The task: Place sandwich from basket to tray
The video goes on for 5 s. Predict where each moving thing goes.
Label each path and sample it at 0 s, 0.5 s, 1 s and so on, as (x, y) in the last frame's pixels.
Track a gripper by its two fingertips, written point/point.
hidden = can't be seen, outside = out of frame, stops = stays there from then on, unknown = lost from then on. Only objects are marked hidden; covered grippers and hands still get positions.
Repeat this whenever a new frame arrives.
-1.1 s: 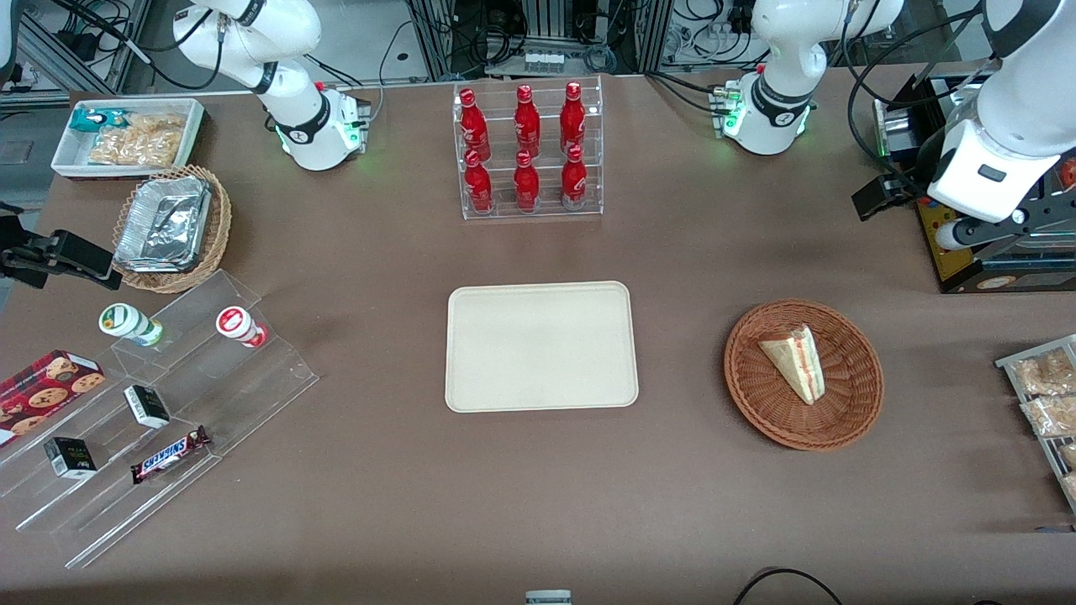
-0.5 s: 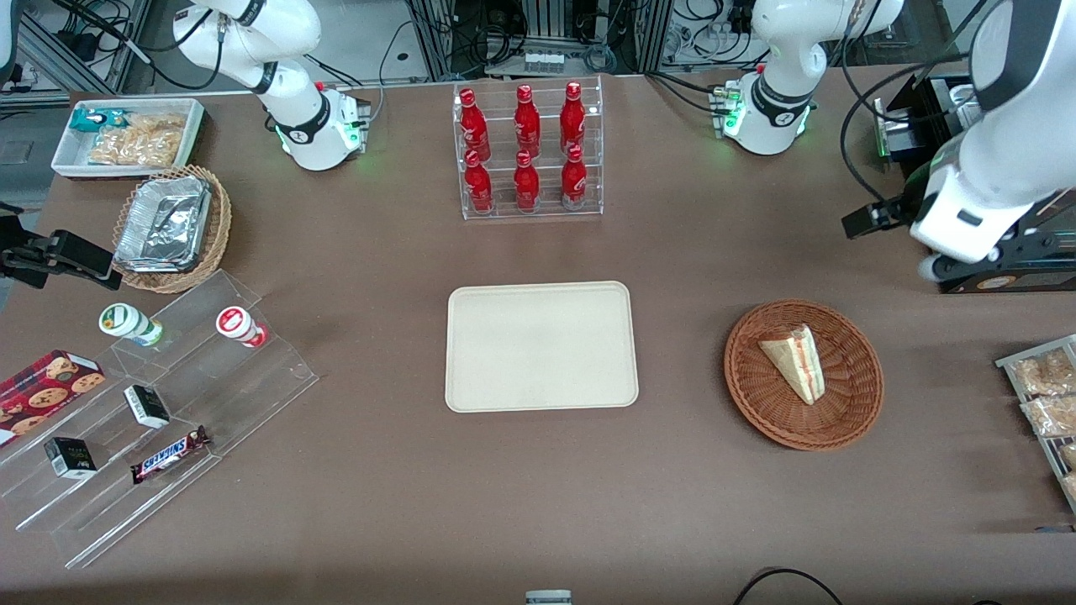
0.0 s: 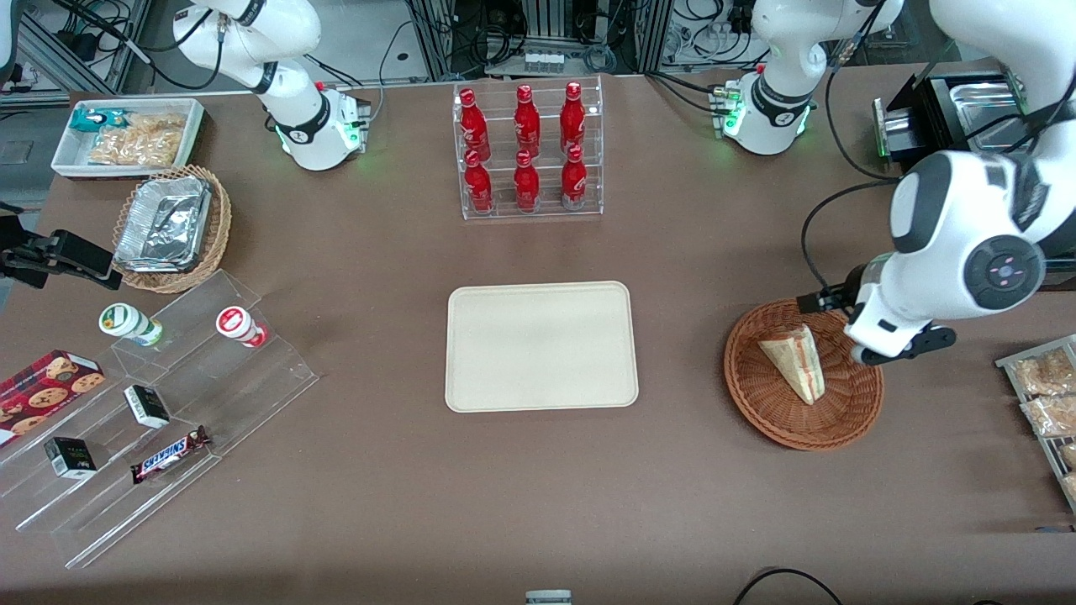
wrapped triangular sandwich: (797, 361) (797, 361) (797, 363) (796, 366) (771, 368) (668, 357) (576, 355) (550, 359) stops
gripper: (807, 302)/(859, 287) (790, 338)/(833, 317) (776, 360)/(813, 334) (782, 355)/(798, 343) (773, 351)/(779, 348) (654, 312)/(662, 311) (563, 322)/(570, 321) (542, 332)/(553, 331) (534, 347)/(573, 343) (594, 351)/(647, 339) (730, 316)/(789, 304)

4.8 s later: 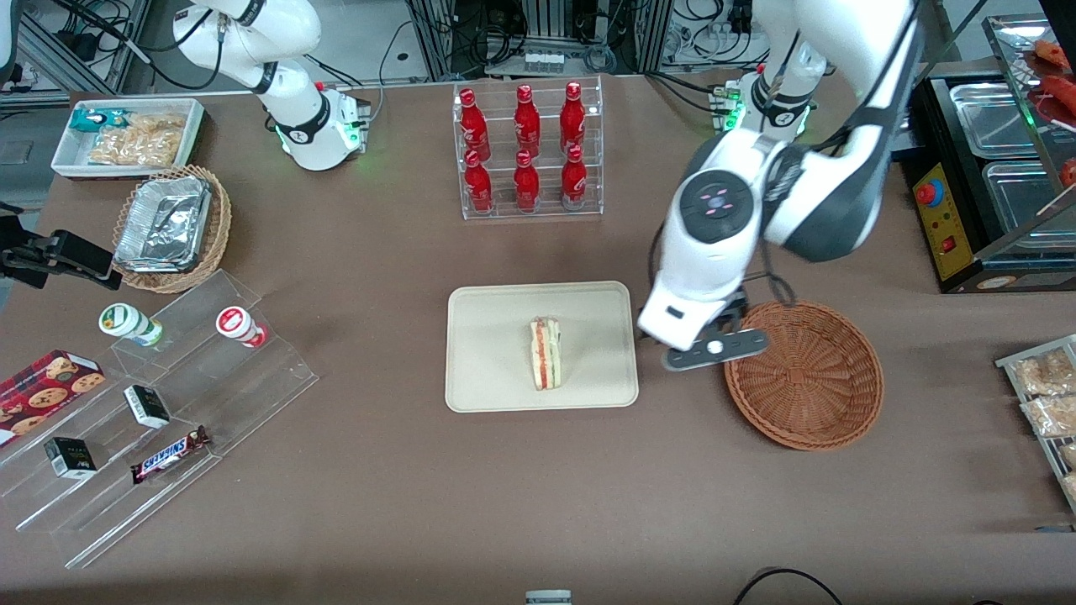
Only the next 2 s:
gripper: (661, 338)/(717, 326) (807, 283)/(871, 274) (871, 228)/(940, 220) (883, 190)/(955, 182) (883, 191)/(954, 181)

